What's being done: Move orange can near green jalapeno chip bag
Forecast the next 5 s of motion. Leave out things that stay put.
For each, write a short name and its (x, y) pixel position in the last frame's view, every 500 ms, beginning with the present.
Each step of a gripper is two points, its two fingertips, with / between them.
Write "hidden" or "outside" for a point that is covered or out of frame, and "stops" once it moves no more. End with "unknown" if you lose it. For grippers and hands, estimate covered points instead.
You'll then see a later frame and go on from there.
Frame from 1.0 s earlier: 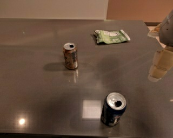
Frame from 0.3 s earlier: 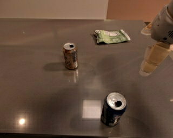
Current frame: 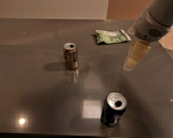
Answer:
orange soda can: (71, 56) (71, 56) (71, 56) (71, 56) (71, 56) (70, 56) (72, 54) (80, 49) (94, 39) (106, 38) (112, 38)
robot gripper: (127, 68)/(129, 32) (103, 65)/(109, 32) (84, 62)/(91, 33) (72, 62)/(80, 35) (65, 64)/(73, 38) (65, 61)/(70, 44) (68, 55)/(71, 46) (76, 49)/(78, 40) (91, 38)/(92, 31) (102, 36)/(103, 30) (109, 36)/(109, 30)

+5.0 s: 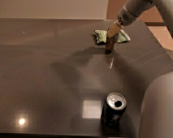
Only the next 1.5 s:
orange soda can: (112, 38) (114, 38) (116, 38) (116, 38)

